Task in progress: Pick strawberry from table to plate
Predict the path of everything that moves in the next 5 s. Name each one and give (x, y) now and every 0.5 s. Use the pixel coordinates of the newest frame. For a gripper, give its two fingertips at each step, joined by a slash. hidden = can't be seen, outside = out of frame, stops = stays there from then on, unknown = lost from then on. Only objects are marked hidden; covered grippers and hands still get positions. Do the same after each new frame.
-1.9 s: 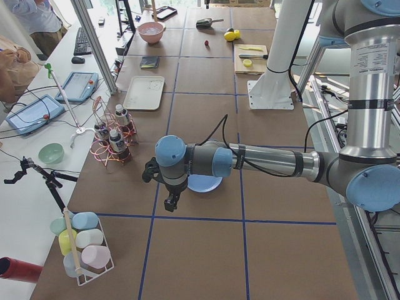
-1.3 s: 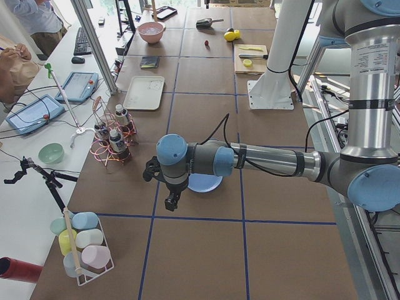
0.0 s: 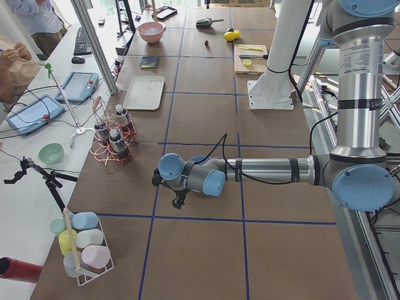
blue plate: (204, 174) (204, 174) (204, 174) (204, 172) (205, 166) (206, 138) (207, 109) (207, 89) stops
robot's left gripper: (183, 203)/(191, 184) (185, 202)/(194, 185) (188, 200)/(197, 186) (193, 197)/(200, 186) (198, 184)/(200, 182) (197, 156)/(197, 155) (200, 125)/(200, 124) (207, 103)/(207, 102) stops

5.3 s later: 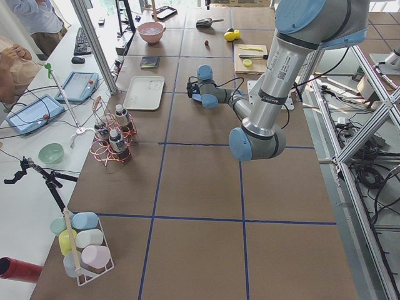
robot's left gripper: (206, 104)/(206, 101) (206, 99)/(205, 90) (207, 94)/(207, 83) (208, 94)/(207, 80) (208, 95)/(207, 81) (208, 95)/(206, 81) (209, 93)/(207, 79) stops
robot's right gripper: (207, 11)/(206, 8) (207, 16)/(206, 13) (206, 33)/(206, 28) (207, 44)/(207, 38) (205, 47)/(205, 41) (205, 45)/(205, 43) (204, 44)/(204, 42) (202, 58)/(204, 57) (200, 80)/(202, 78) (200, 91)/(203, 89) (202, 92)/(204, 90)

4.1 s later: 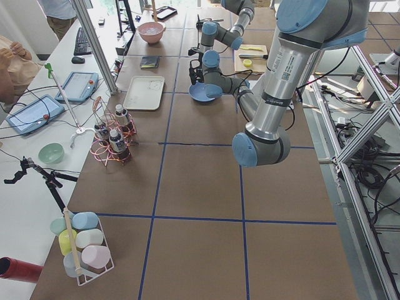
robot's left gripper: (208, 92)/(206, 78) (208, 92)/(205, 78) (207, 92)/(205, 78) (207, 91)/(204, 77) (205, 92)/(202, 78) (200, 105)/(200, 90) (189, 131)/(195, 117) (180, 166)/(192, 152) (186, 192)/(196, 173) (189, 203)/(197, 182) (188, 208)/(196, 187)
robot's right gripper: (199, 83)/(202, 82) (201, 91)/(203, 90) (202, 92)/(204, 90) (202, 93)/(206, 90) (199, 84)/(206, 79) (202, 56)/(206, 51) (205, 30)/(205, 24) (206, 15)/(205, 9) (208, 9)/(206, 4) (207, 8)/(205, 3) (205, 7)/(203, 2)

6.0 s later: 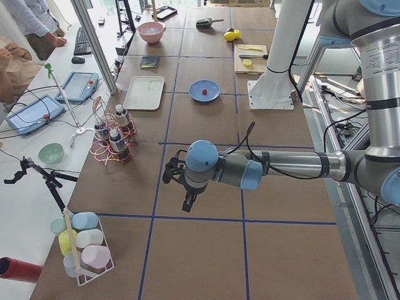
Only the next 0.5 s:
robot's left gripper: (188, 207)/(196, 186) (190, 215)/(198, 193)

